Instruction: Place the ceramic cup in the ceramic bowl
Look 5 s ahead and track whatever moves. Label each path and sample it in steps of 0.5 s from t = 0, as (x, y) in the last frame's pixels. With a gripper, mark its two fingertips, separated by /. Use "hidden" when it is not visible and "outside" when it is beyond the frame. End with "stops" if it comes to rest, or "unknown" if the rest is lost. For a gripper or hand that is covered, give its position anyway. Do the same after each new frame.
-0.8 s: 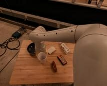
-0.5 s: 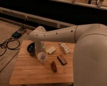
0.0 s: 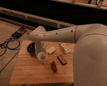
white cup: (42, 58) (42, 58) (42, 58) (42, 58) (42, 58) (42, 57) (41, 53) (39, 48) (36, 45) (34, 44) (35, 46)
robot's right gripper: (38, 57)/(48, 56) (38, 57)/(48, 56) (38, 57)/(48, 56) (38, 57)/(48, 56) (42, 56)/(51, 55) (44, 58)/(48, 58) (46, 55)/(46, 55) (43, 49)/(44, 49) (38, 44)/(39, 43) (37, 45)/(38, 45) (36, 48)/(42, 47)

